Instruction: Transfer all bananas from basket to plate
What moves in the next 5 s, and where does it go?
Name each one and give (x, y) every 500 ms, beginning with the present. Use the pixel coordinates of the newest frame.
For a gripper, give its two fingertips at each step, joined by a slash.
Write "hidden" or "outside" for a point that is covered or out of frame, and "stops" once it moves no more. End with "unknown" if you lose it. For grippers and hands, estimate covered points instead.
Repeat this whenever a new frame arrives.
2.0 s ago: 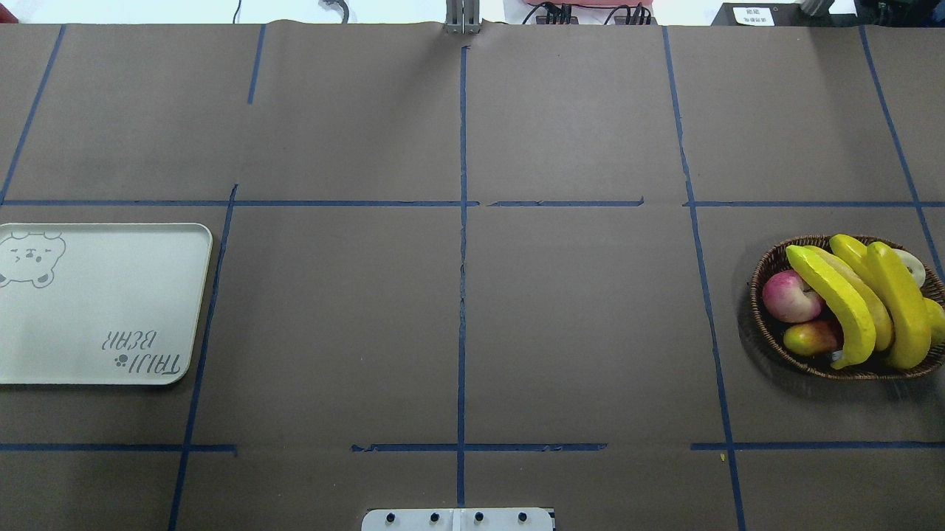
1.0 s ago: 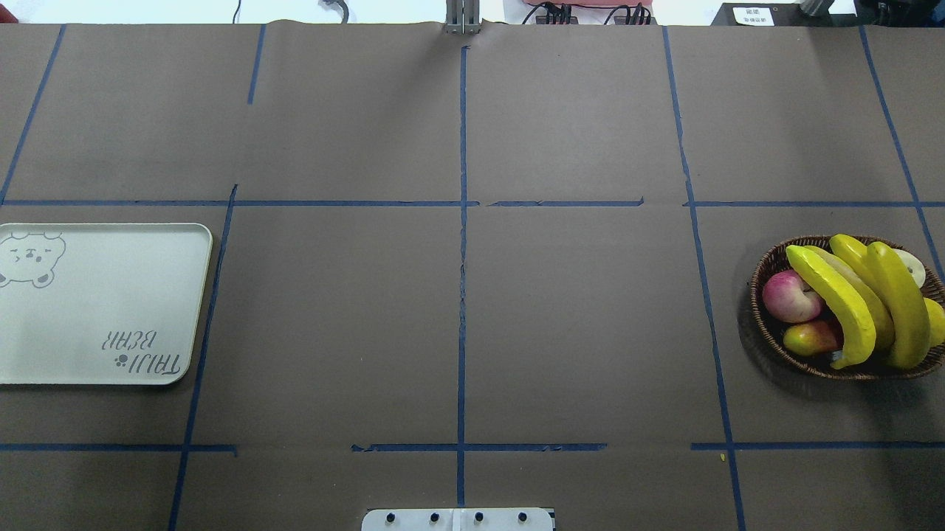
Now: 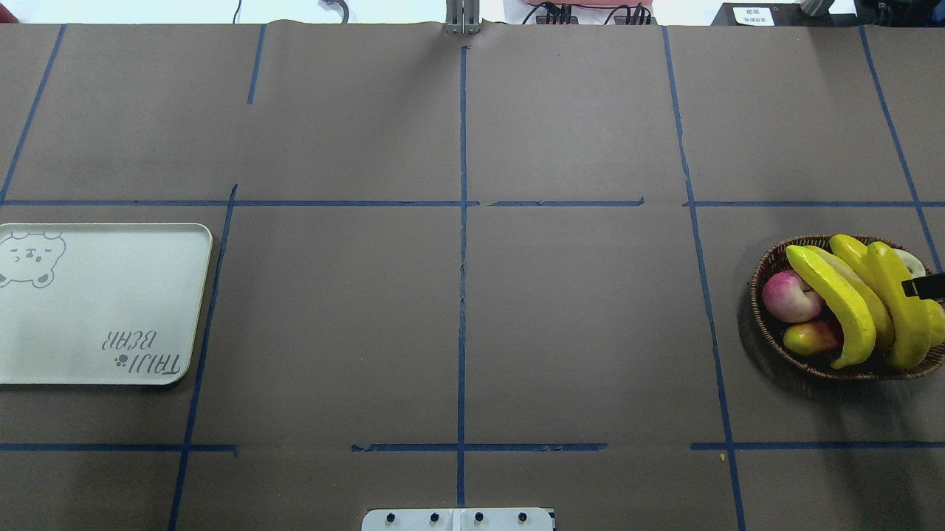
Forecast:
thick yellow banana: (902, 302) (902, 302) (908, 294) (919, 281) (929, 268) (935, 209) (880, 167) (742, 151) (624, 152) (522, 159) (451, 174)
robot's left gripper: outside outside outside outside outside outside outside outside/(29, 163) (121, 159)/(170, 161) (246, 154)/(295, 141) (322, 143)/(368, 113)
robot's right gripper: (907, 287)/outside (898, 311)/outside (892, 323)/(939, 307) (896, 323)/(921, 314) (915, 315)/(937, 306) outside (869, 185)/(890, 174) (726, 167)/(745, 160) (608, 167)/(627, 166) (510, 175)/(531, 177) (435, 191)/(457, 193)

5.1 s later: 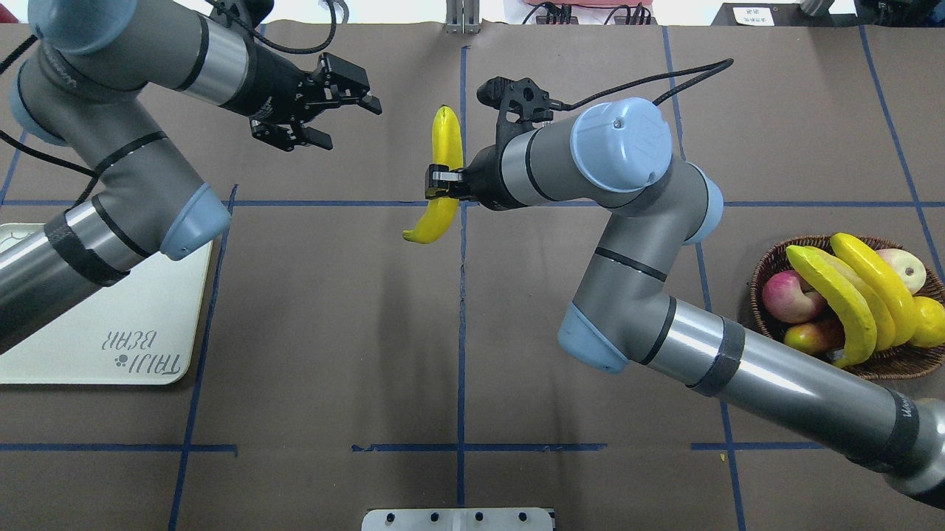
thick yellow banana: (442, 176) (418, 184) (412, 189) (411, 190) (412, 193) (358, 195) (196, 198) (81, 226) (32, 263) (8, 280) (7, 280)
robot's left gripper: (332, 142)/(378, 111) (383, 150)/(427, 115) (402, 159)/(444, 127) (421, 154)/(440, 140) (418, 154)/(433, 141) (361, 157)/(374, 144) (200, 149)/(213, 137) (69, 194)/(83, 183) (10, 245)/(25, 234) outside/(11, 233) outside/(26, 179)
robot's right gripper: (429, 192)/(451, 195) (405, 196)/(427, 199) (399, 196)/(422, 198) (398, 196)/(421, 198) (388, 189)/(436, 195) (412, 171)/(468, 181) (500, 148)/(552, 161) (583, 158)/(635, 159) (607, 154)/(660, 151) (613, 155)/(667, 152) (681, 201)/(736, 191)

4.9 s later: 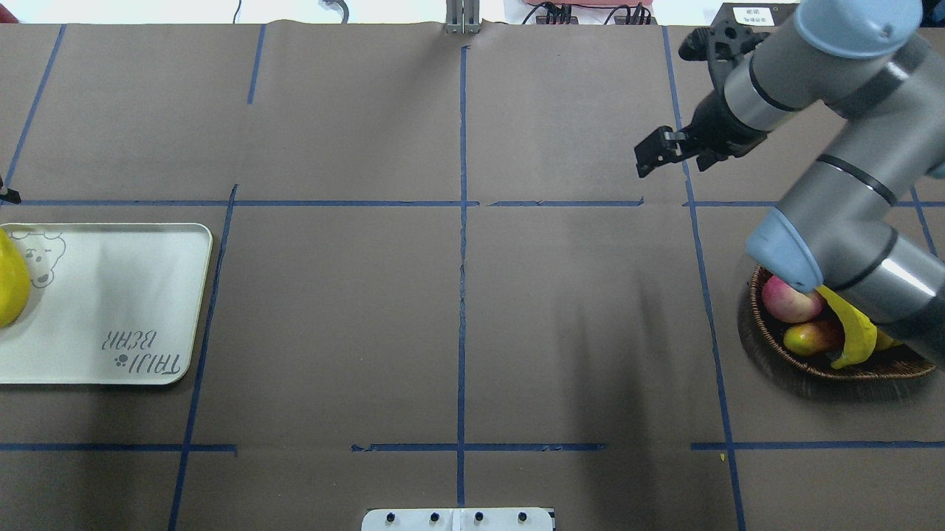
slender bright yellow banana: (840, 301) (840, 301) (840, 301) (840, 301) (839, 298) (839, 298) (839, 298) (837, 298) (835, 295) (840, 269) (785, 212)
robot's left gripper: outside/(22, 187) outside/(40, 162) (1, 188)/(45, 161) (2, 187)/(46, 161) (4, 186)/(48, 159) (5, 186)/(48, 159) (5, 186)/(48, 159) (5, 186)/(48, 160) (5, 187)/(49, 160) (9, 184)/(52, 158) (58, 181)/(99, 160)
robot's right gripper: (666, 191)/(721, 182) (768, 261)/(822, 246) (818, 304)/(871, 288) (812, 331)/(860, 314) (815, 332)/(863, 314) (833, 340)/(882, 321) (837, 336)/(881, 319) (828, 334)/(863, 320) (831, 330)/(850, 322) (837, 303)/(855, 296) (760, 223)/(777, 220)

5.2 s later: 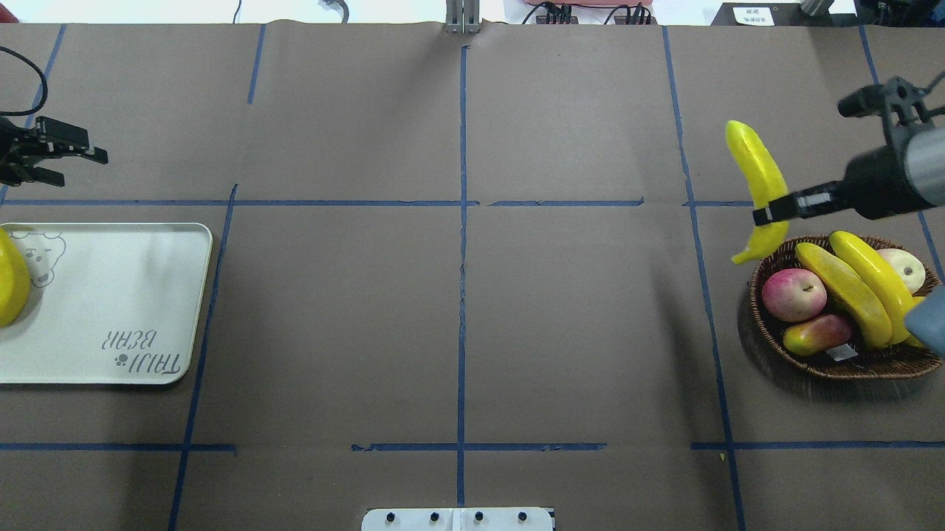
slender bright yellow banana: (762, 189) (595, 143) (537, 136) (432, 138) (414, 142) (408, 148) (406, 155) (403, 162) (294, 188) (181, 215) (96, 258)
robot's left gripper: (89, 170)/(129, 152) (183, 147)/(220, 129) (286, 133)/(322, 101) (380, 142)/(418, 103) (404, 148)/(439, 111) (413, 144)/(436, 119) (414, 141)/(431, 123) (402, 136)/(415, 122) (306, 147)/(318, 134) (184, 191)/(197, 181) (89, 239)/(105, 230)
robot's right gripper: (704, 191)/(721, 191) (578, 164)/(597, 168) (481, 156)/(501, 161) (412, 162)/(432, 167) (396, 174)/(416, 178) (393, 175)/(414, 179) (392, 174)/(414, 178) (398, 153)/(455, 167) (505, 139)/(556, 155) (595, 141)/(647, 150) (675, 159)/(733, 156)

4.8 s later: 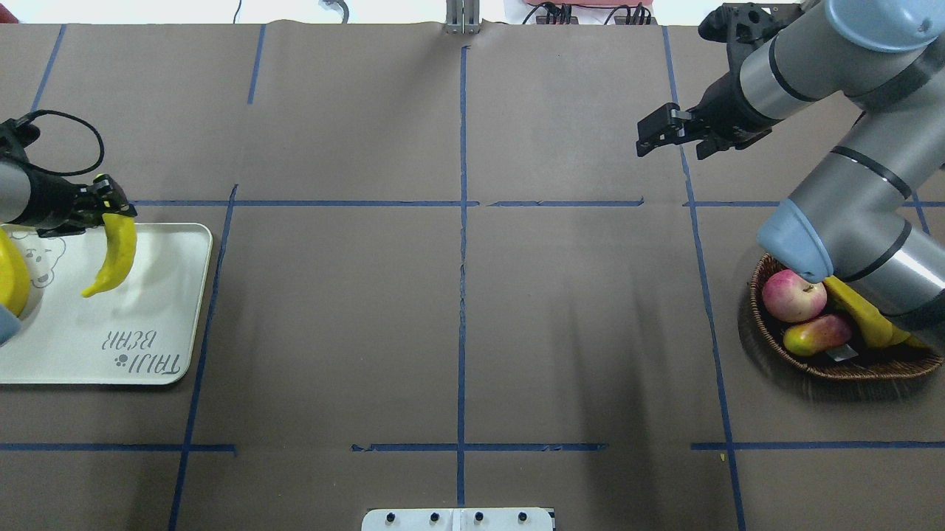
slender bright yellow banana: (117, 248) (74, 269) (68, 279) stops
dull yellow banana: (853, 292) (853, 292) (853, 292) (853, 292) (853, 292) (853, 292) (853, 292) (853, 292) (851, 298) (868, 282) (823, 235)
robot's left gripper: (116, 222)/(131, 213) (64, 252)/(83, 244) (8, 244)/(57, 228) (32, 206)/(78, 188) (37, 200)/(84, 181) (41, 198)/(87, 179) (44, 198)/(90, 178) (46, 197)/(92, 177) (47, 197)/(93, 178) (48, 197)/(94, 177) (57, 189)/(102, 170)
robot's right gripper: (643, 152)/(698, 154) (698, 172)/(758, 165) (735, 199)/(793, 188) (804, 246)/(857, 229) (807, 280)/(853, 257) (834, 299)/(873, 270) (840, 308)/(875, 280) (840, 319)/(870, 293) (847, 322)/(865, 306) (865, 302)/(884, 285) (826, 257)/(845, 239)

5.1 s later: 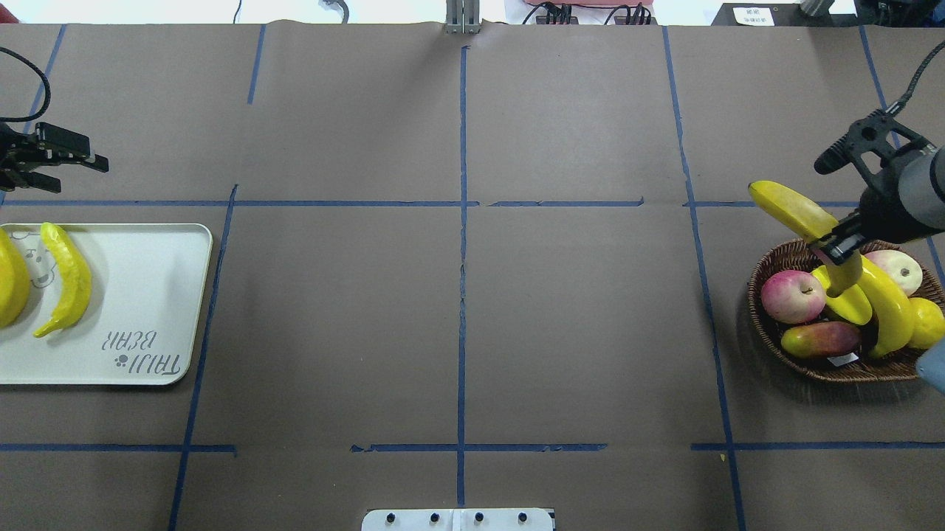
dull yellow banana: (817, 229) (717, 198) (595, 209) (497, 207) (447, 203) (412, 201) (403, 204) (397, 206) (395, 206) (375, 204) (316, 187)
robot's left gripper: (60, 186)/(104, 168) (101, 173)/(145, 157) (194, 166)/(237, 144) (271, 152)/(315, 125) (344, 161)/(389, 131) (376, 177)/(422, 149) (382, 186)/(428, 159) (395, 184)/(424, 166) (402, 181)/(418, 170) (380, 173)/(395, 162) (286, 160)/(299, 148)
robot's right gripper: (812, 249)/(832, 232) (688, 213)/(710, 203) (583, 223)/(605, 220) (478, 222)/(498, 223) (420, 216)/(441, 218) (398, 212)/(420, 214) (389, 210)/(412, 212) (385, 209)/(408, 211) (378, 206)/(412, 210) (375, 195)/(430, 204) (452, 186)/(503, 196)

